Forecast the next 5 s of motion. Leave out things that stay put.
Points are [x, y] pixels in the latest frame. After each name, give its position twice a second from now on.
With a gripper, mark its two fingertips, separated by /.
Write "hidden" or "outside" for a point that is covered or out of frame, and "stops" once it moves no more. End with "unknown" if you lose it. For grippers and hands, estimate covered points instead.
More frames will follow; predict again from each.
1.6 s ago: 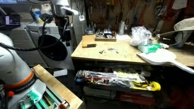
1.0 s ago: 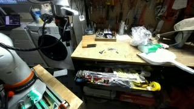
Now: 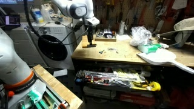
wooden board with black edge piece: [89, 41] [89, 41] [89, 41] [89, 41] [89, 41] [89, 41] [89, 41] [88, 41] [86, 41] [83, 41] [83, 41]
gripper: [91, 45]/[92, 40] [94, 45]/[94, 40] [95, 45]/[94, 40] [96, 45]/[95, 40] [97, 45]/[96, 41] [99, 45]/[97, 41] [98, 45]/[96, 41] [98, 45]/[96, 41] [95, 44]/[93, 40] [93, 44]/[91, 41] [95, 42]/[93, 38]

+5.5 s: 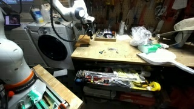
gripper: [92, 39]/[89, 36] [91, 33]/[86, 32] [91, 33]/[86, 32] [84, 34]/[79, 35] [80, 35]/[75, 38] [80, 36]/[77, 41] [80, 36]/[77, 41] [80, 36]/[78, 42] [80, 34]/[79, 41] [81, 34]/[80, 41] [82, 33]/[81, 39]

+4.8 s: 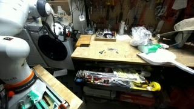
wooden board with black edge piece: [84, 41] [83, 39] [83, 37] [81, 36] [79, 36] [77, 36] [76, 36] [78, 36] [82, 36] [83, 37] [85, 36]
gripper: [81, 33]/[81, 40] [82, 34]/[82, 38] [81, 34]/[81, 36] [79, 31]/[79, 33] [78, 31]/[77, 32] [77, 31]/[76, 33] [76, 30]/[75, 32] [78, 30]/[76, 31] [82, 29]/[81, 30] [85, 31]/[83, 32] [86, 30]/[85, 30]

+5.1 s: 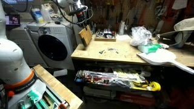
wooden board with black edge piece: [85, 36] [87, 37] [89, 37] [89, 38] [90, 38] [91, 37] stops
gripper: [87, 30]/[85, 30] [89, 30]/[87, 31] [91, 30]/[89, 31] [92, 31]/[90, 31] [92, 31]/[90, 31] [93, 31]/[91, 31] [94, 32]/[92, 32] [96, 32]/[91, 31] [97, 30]/[90, 30] [96, 27]/[89, 28] [99, 28]/[92, 29]

